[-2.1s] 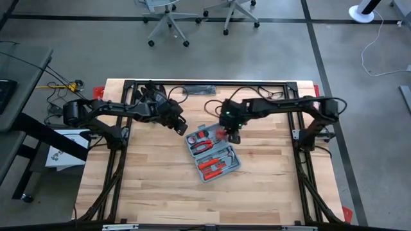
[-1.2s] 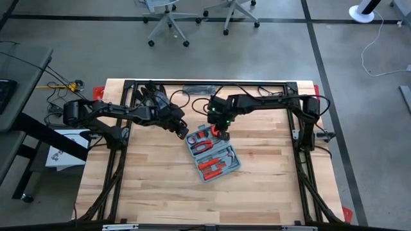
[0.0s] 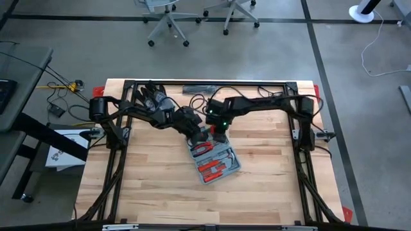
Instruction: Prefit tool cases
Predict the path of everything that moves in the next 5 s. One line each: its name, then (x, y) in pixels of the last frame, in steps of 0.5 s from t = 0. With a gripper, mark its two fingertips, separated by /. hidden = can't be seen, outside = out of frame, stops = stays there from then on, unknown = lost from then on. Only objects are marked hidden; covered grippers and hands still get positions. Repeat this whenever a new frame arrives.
grey tool case with red tools: (213, 155) (213, 155) (215, 158) (216, 160) (216, 160) (216, 160) (215, 162) (215, 165) stops
red tape measure: (216, 131) (216, 130) (220, 134) (222, 136) (222, 136) (222, 136) (222, 138) (222, 142) (222, 144) (218, 145) (215, 145)
robot's left gripper: (206, 140)/(206, 141) (208, 126)/(208, 126) (214, 134)/(215, 134) (214, 134)/(215, 134) (215, 131)/(215, 132) (216, 135)/(216, 135) (216, 134)/(216, 135) (220, 135)/(221, 135) (220, 134)/(220, 135) (212, 132)/(212, 132) (198, 136)/(198, 136)
robot's right gripper: (214, 136)/(214, 136) (215, 123)/(215, 123) (218, 125)/(218, 125) (222, 126)/(222, 126) (226, 129)/(227, 126) (224, 132)/(226, 128) (224, 137)/(226, 134) (223, 139)/(224, 136) (222, 138)/(222, 138) (220, 134)/(220, 134) (213, 142)/(213, 142)

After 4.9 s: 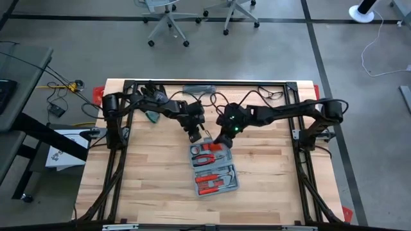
grey tool case with red tools: (213, 167) (213, 167) (212, 169) (211, 171) (211, 174) stops
red tape measure: (215, 146) (214, 145) (220, 149) (222, 153) (220, 152) (219, 152) (220, 155) (220, 155) (220, 155) (219, 153) (217, 149)
robot's left gripper: (198, 135)/(198, 135) (197, 137)/(197, 137) (197, 138)/(197, 138) (196, 142)/(196, 142) (196, 148)/(196, 148) (198, 148)/(198, 148) (198, 149)/(198, 149) (199, 148)/(199, 148) (199, 148)/(199, 148) (197, 141)/(197, 141) (197, 141)/(197, 141)
robot's right gripper: (215, 143)/(215, 143) (215, 143)/(215, 143) (227, 143)/(227, 143) (221, 144)/(221, 144) (216, 149)/(216, 149) (215, 142)/(215, 142) (220, 146)/(220, 145) (215, 142)/(217, 139) (213, 142)/(213, 142) (213, 136)/(213, 136) (215, 134)/(215, 134)

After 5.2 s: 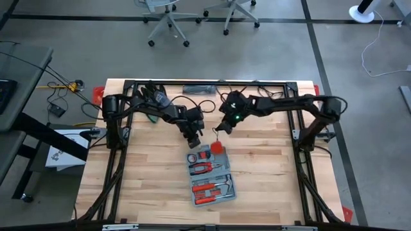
grey tool case with red tools: (211, 176) (211, 176) (216, 185) (217, 188) stops
red tape measure: (216, 148) (216, 144) (223, 155) (223, 164) (223, 169) (225, 169) (228, 170) (222, 169) (217, 168) stops
robot's left gripper: (196, 144)/(196, 144) (195, 148)/(195, 148) (201, 161)/(201, 161) stops
robot's right gripper: (216, 130)/(216, 130) (213, 136)/(213, 136) (219, 150)/(219, 150) (222, 162)/(222, 162) (224, 164)/(224, 164) (222, 158)/(222, 158) (227, 165)/(227, 165) (219, 162)/(219, 162) (220, 166)/(220, 166) (227, 170)/(227, 170) (217, 163)/(217, 163)

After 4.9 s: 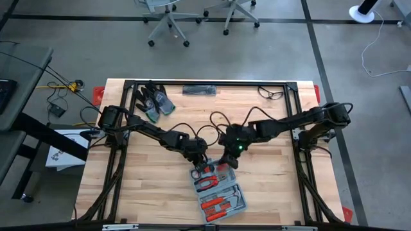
red tape measure: (221, 167) (211, 169) (209, 171) (216, 171) (215, 170) (214, 169) (216, 168) (220, 166) stops
robot's left gripper: (203, 163)/(203, 163) (203, 162)/(203, 162) (200, 162)/(200, 162) (197, 162)/(197, 162) (195, 167)/(195, 167) stops
robot's right gripper: (220, 164)/(220, 164) (214, 164)/(214, 164) (212, 165)/(212, 165) (211, 167)/(211, 166) (209, 162)/(209, 162) (219, 169)/(219, 169) (225, 166)/(225, 166) (226, 156)/(226, 156) (226, 152)/(226, 152) (233, 151)/(235, 147) (253, 142)/(257, 139)

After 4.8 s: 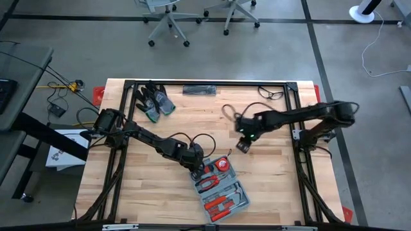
grey tool case with red tools: (220, 190) (222, 190) (223, 190) (224, 190) (229, 194) (230, 194) (231, 194) (233, 189) (237, 181) (240, 174) (243, 172)
red tape measure: (222, 164) (223, 164) (223, 164) (224, 164) (229, 167) (231, 169) (231, 169) (229, 164) (228, 157) (228, 153) (231, 150)
robot's left gripper: (195, 169)/(195, 169) (197, 169)/(197, 169) (198, 169)/(198, 169) (198, 169)/(198, 169) (207, 172)/(207, 172) (211, 169)/(211, 169) (209, 168)/(209, 168) (208, 170)/(208, 170) stops
robot's right gripper: (241, 143)/(244, 139) (242, 145)/(244, 144) (228, 161)/(228, 161) (227, 165)/(227, 165) (228, 164)/(228, 164) (235, 174)/(235, 174) (231, 179)/(231, 179) (226, 173)/(226, 173) (223, 162)/(223, 162) (223, 156)/(223, 156) (225, 151)/(225, 151)

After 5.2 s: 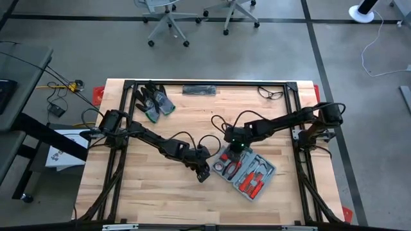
grey tool case with red tools: (244, 171) (244, 171) (245, 170) (244, 169) (242, 168) (242, 167) (240, 168) (234, 170) (228, 172) stops
robot's left gripper: (208, 171)/(208, 171) (208, 170)/(208, 170) (208, 171)/(208, 171) (208, 171)/(208, 171) (208, 171)/(208, 171) (216, 170)/(216, 170) (221, 150)/(221, 150) (219, 150)/(219, 150) (217, 149)/(217, 149) (218, 148)/(218, 148) (226, 150)/(226, 150)
robot's right gripper: (230, 150)/(230, 150) (234, 144)/(234, 144) (238, 145)/(238, 145) (237, 147)/(237, 147) (236, 146)/(236, 146) (235, 147)/(235, 147) (235, 147)/(235, 147) (235, 148)/(235, 148) (236, 152)/(236, 152) (238, 147)/(238, 147) (237, 146)/(237, 146)

